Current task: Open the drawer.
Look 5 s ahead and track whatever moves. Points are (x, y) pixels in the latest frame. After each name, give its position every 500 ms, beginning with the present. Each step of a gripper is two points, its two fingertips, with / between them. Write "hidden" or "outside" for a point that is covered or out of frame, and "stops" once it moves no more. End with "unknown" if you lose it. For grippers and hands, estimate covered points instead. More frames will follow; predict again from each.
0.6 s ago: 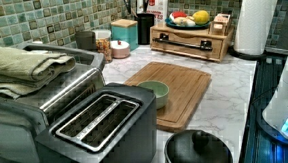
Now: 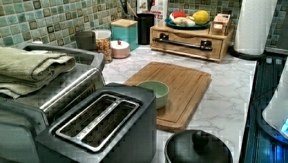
black robot gripper: (126, 14)/(148, 9) (140, 19)/(158, 14) (153, 24)/(167, 18) (166, 29)/(176, 23) (170, 35)/(179, 29) (172, 42)/(181, 35) (174, 49)/(182, 42) (176, 57)/(183, 49) (176, 60)/(183, 53) (174, 62)/(182, 54) (169, 65)/(178, 57)

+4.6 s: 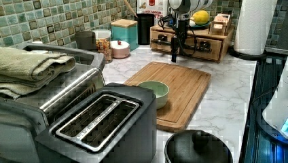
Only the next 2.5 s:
wooden drawer with black handle: (190, 41) (186, 44) (183, 46) (179, 49) (178, 50) (176, 51)
black robot gripper: (174, 62)/(181, 54) (168, 66)/(177, 58) (163, 70)/(172, 62) (157, 74)/(168, 65) (154, 75)/(166, 66) (152, 75)/(165, 67)

